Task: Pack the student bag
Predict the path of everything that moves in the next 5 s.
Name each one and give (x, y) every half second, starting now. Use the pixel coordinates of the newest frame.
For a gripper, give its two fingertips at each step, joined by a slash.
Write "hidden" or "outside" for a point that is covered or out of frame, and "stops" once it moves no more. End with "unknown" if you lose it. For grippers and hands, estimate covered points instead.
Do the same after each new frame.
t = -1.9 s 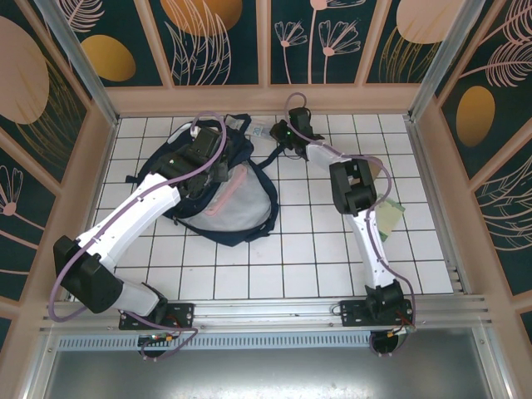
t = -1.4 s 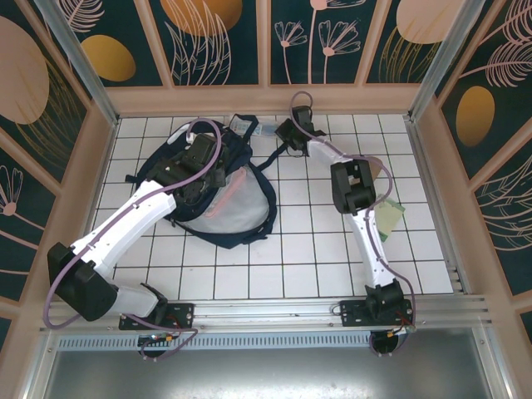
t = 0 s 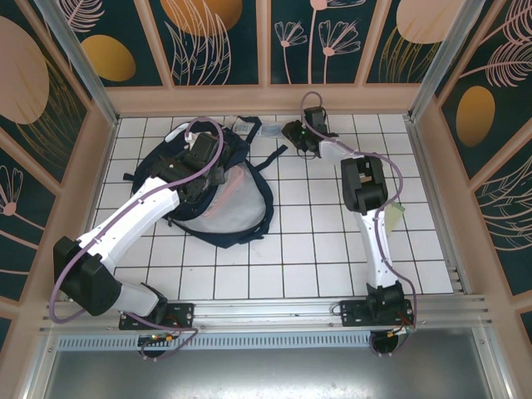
clear plastic stationery packet: (262, 129) (260, 128) (258, 128) (257, 127) (256, 127) (262, 128) (278, 140) (293, 167) (298, 184) stops
left gripper: (219, 176)/(215, 180) (219, 177)/(215, 180) (219, 177)/(215, 180) (218, 177)/(215, 181) (217, 178)/(214, 182) (216, 180)/(213, 184) (213, 184)/(210, 187) (216, 182)/(211, 189) (243, 178)/(237, 190) (280, 184)/(277, 196) (293, 190)/(291, 198)
right gripper: (285, 128)/(283, 132) (281, 136)/(279, 140) (277, 143)/(275, 147) (274, 140)/(273, 144) (272, 128)/(270, 133) (275, 134)/(273, 138) (287, 155)/(284, 158) (296, 183)/(294, 187) (302, 189)/(301, 193) (310, 179)/(308, 184) (308, 181)/(306, 186)

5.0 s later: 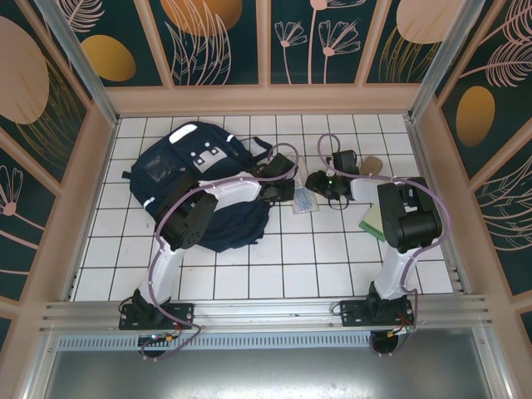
navy backpack: (201, 185) (201, 185) (201, 185) (201, 185) (201, 185) (210, 180) (221, 177) (223, 177) (221, 178) stops
clear plastic stationery packet: (300, 184) (303, 184) (304, 183) (310, 182) (310, 184) (295, 178) (257, 180) (239, 179) (237, 179) hidden hidden
left gripper: (293, 190)/(291, 198) (293, 190)/(291, 198) (286, 186)/(283, 195) (260, 203)/(248, 208) (246, 209)/(237, 212) (242, 178)/(238, 181) (241, 158)/(238, 161) (242, 158)/(239, 161) (243, 161)/(241, 165) (254, 164)/(252, 170) (275, 161)/(273, 173)
right gripper: (308, 181)/(306, 186) (303, 184)/(302, 190) (311, 185)/(308, 189) (316, 186)/(313, 190) (316, 187)/(313, 190) (300, 181)/(299, 185) (261, 185)/(260, 189) (246, 192)/(246, 197) (254, 182)/(249, 196) (301, 181)/(296, 199) (360, 200)/(365, 209)

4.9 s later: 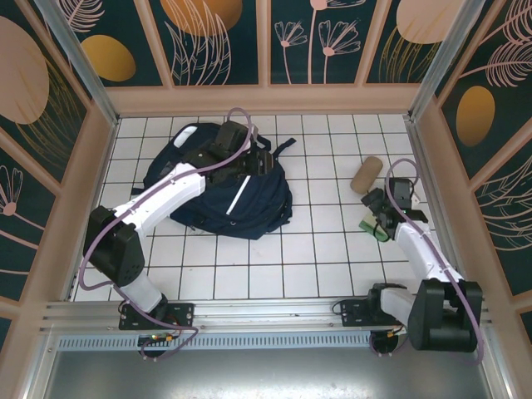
green notepad: (382, 218) (364, 214) (335, 209) (335, 209) (335, 209) (333, 203) (329, 190) (327, 185) (329, 187) (329, 190) (312, 195)
left gripper: (272, 159)/(270, 172) (286, 168)/(285, 177) (297, 174)/(297, 181) (311, 191)/(309, 201) (320, 202)/(314, 213) (322, 199)/(311, 210) (323, 190)/(313, 200) (325, 188)/(311, 199) (296, 173)/(292, 183) (272, 191)/(260, 196) (258, 192)/(252, 195)
right gripper: (366, 199)/(370, 208) (338, 201)/(345, 212) (313, 190)/(324, 203) (334, 199)/(341, 210) (346, 205)/(351, 215) (345, 201)/(351, 214) (343, 189)/(350, 209) (342, 185)/(349, 200) (343, 187)/(346, 193) (343, 190)/(345, 195) (325, 194)/(328, 199)

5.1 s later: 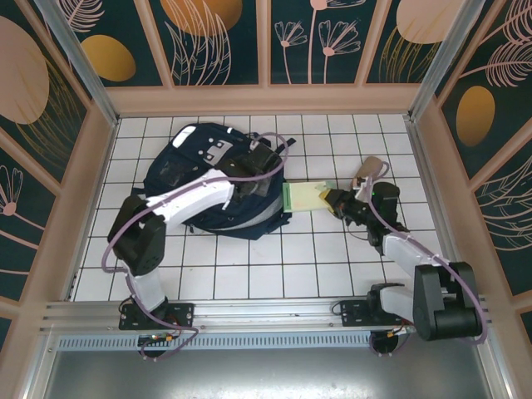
green notepad: (308, 196) (269, 183) hidden hidden hidden hidden hidden hidden hidden hidden hidden
brown glasses case: (367, 175) (367, 175) (367, 175) (367, 175) (367, 175) (367, 175) (367, 175) (367, 175) (329, 176) (292, 177) (274, 182)
left gripper: (255, 191)/(251, 194) (239, 155)/(236, 159) (234, 148)/(233, 153) (230, 142)/(229, 146) (229, 140)/(229, 145) (234, 147)/(234, 151) (235, 148)/(234, 152) stops
right gripper: (321, 195)/(323, 199) (283, 181)/(286, 186) (263, 171)/(265, 176) (244, 160)/(244, 166) (250, 152)/(247, 174) (290, 149)/(287, 160) (346, 170)/(374, 192) (349, 170)/(377, 189) (313, 172)/(339, 188) (276, 174)/(302, 187) (268, 177)/(292, 189)

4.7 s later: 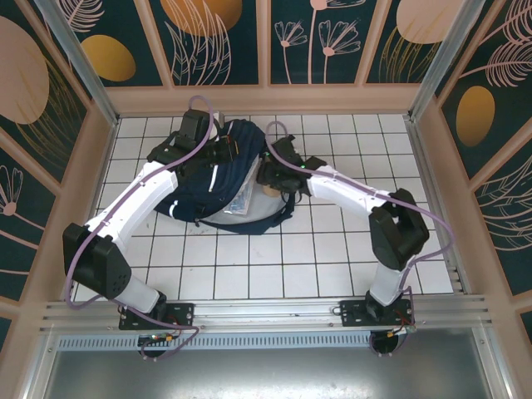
brown glasses case: (277, 178) (272, 184) (266, 191) hidden hidden hidden hidden hidden hidden hidden hidden
left gripper: (235, 149)/(234, 153) (240, 147)/(240, 154) (246, 146)/(245, 155) (240, 158)/(240, 168) (227, 179)/(229, 188) (214, 200)/(218, 209) (204, 208)/(207, 213) (201, 211)/(203, 215) (202, 212)/(204, 216) (196, 210)/(199, 214) (188, 208)/(190, 212)
right gripper: (262, 175)/(288, 186) (272, 178)/(295, 191) (282, 180)/(302, 196) (275, 188)/(290, 203) (256, 199)/(266, 212) (237, 211)/(242, 221) (224, 222)/(226, 229) (220, 223)/(222, 228) (225, 223)/(227, 227) (255, 220)/(258, 226) (289, 215)/(293, 224)

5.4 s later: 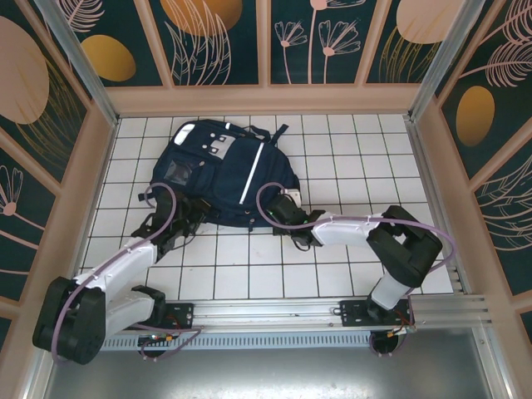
left gripper: (203, 200)/(207, 216) (221, 214)/(216, 232) (221, 217)/(217, 233) (219, 219)/(216, 232) (217, 220)/(216, 231) (217, 220)/(216, 230) (218, 219)/(220, 224) stops
right gripper: (272, 221)/(275, 231) (251, 217)/(253, 230) (239, 217)/(242, 229) (229, 218)/(232, 228) (222, 219)/(224, 226) (222, 219)/(224, 223) (251, 207)/(253, 212) (238, 209)/(239, 214) (224, 210)/(226, 216) (217, 213)/(219, 218) (217, 216)/(219, 221)

